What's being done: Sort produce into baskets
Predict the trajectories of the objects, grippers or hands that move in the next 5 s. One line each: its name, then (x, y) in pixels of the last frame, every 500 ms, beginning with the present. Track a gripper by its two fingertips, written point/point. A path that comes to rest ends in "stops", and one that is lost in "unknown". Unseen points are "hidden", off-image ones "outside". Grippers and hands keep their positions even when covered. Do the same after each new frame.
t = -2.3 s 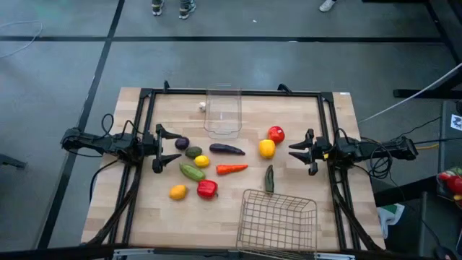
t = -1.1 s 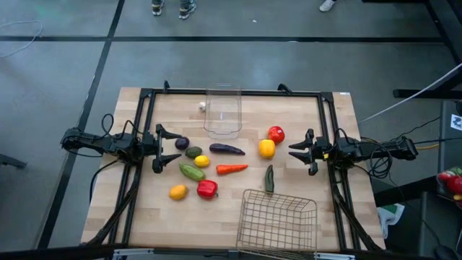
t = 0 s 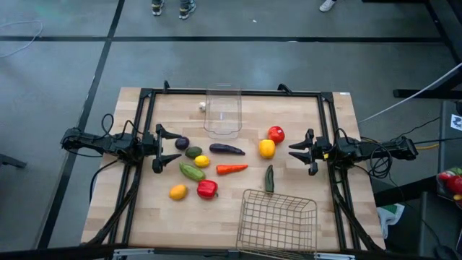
robot's left gripper: (182, 137)/(181, 155) (182, 138)/(181, 155) (182, 138)/(181, 153) (179, 130)/(180, 144) (174, 120)/(176, 135) (178, 117)/(183, 133) (179, 127)/(185, 142) (179, 133)/(185, 147) (177, 135)/(185, 148) (177, 136)/(184, 150) (180, 138)/(185, 152)

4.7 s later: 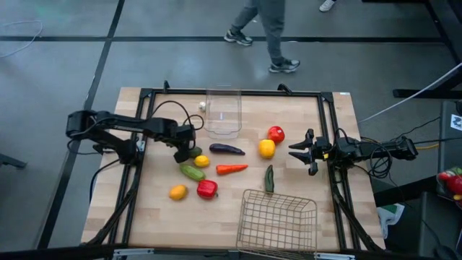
robot's left gripper: (180, 137)/(186, 151) (180, 138)/(185, 152) (180, 139)/(184, 150) (185, 134)/(189, 146) (198, 124)/(202, 136) (225, 96)/(232, 107) (227, 88)/(236, 95) (222, 100)/(231, 105) (221, 101)/(230, 107) (220, 101)/(231, 107) (226, 95)/(237, 104)

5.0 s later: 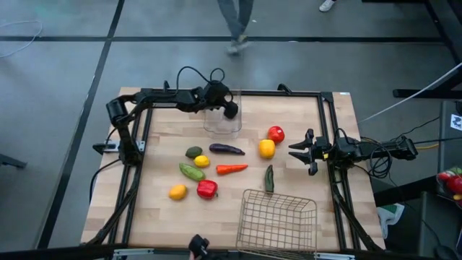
robot's left gripper: (226, 95)/(237, 104) (234, 98)/(241, 112) (237, 131)/(237, 148) (222, 159)/(220, 176) (215, 169)/(210, 187) (213, 178)/(207, 195) (213, 180)/(207, 197) (214, 178)/(210, 195) (214, 176)/(211, 194) stops

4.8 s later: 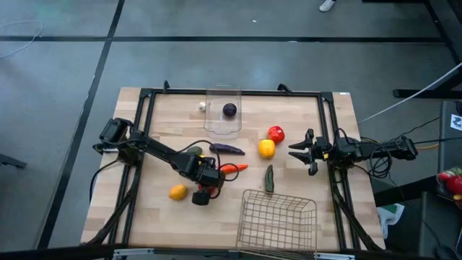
red bell pepper: (207, 188) (212, 176) (214, 149) (216, 123) (218, 102) stops
robot's left gripper: (214, 177)/(211, 193) (220, 166)/(217, 182) (229, 125)/(228, 141) (223, 92)/(227, 106) (219, 96)/(224, 109) (219, 96)/(224, 108) (219, 96)/(225, 110) (221, 91)/(228, 105) (233, 116)/(237, 128) (235, 146)/(235, 164) (233, 158)/(235, 174)

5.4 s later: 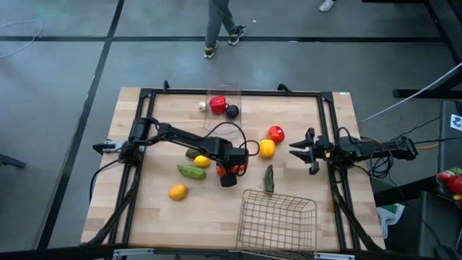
orange carrot: (231, 169) (231, 169) (231, 169) (231, 167) (232, 144) (233, 121) (224, 106) (224, 116) (224, 126) stops
robot's left gripper: (231, 161)/(233, 176) (230, 162)/(231, 177) (230, 164)/(231, 175) (231, 167)/(231, 172) (234, 160)/(235, 165) (232, 120)/(234, 126) (223, 106)/(226, 111) (224, 110)/(227, 115) (222, 105)/(227, 114) (225, 103)/(230, 112) (225, 103)/(230, 112)
robot's right gripper: (290, 151)/(290, 146) (291, 150)/(291, 144) (292, 152)/(290, 141) (294, 150)/(292, 137) (294, 149)/(293, 136) (294, 149)/(293, 136) (294, 149)/(293, 136) (294, 149)/(293, 136) (294, 149)/(293, 136) (294, 144)/(294, 132) (294, 133)/(296, 124)

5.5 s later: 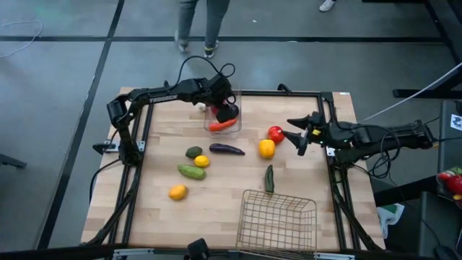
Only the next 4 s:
robot's left gripper: (224, 99)/(228, 109) (223, 97)/(227, 107) (223, 99)/(227, 109) (224, 106)/(227, 117) (218, 107)/(220, 118) (216, 108)/(218, 120) stops
robot's right gripper: (282, 132)/(287, 121) (273, 137)/(279, 126) (265, 152)/(272, 137) (263, 154)/(270, 142) (262, 148)/(273, 145) (266, 151)/(279, 151) (268, 142)/(283, 142) (263, 149)/(279, 147) (260, 146)/(276, 145)

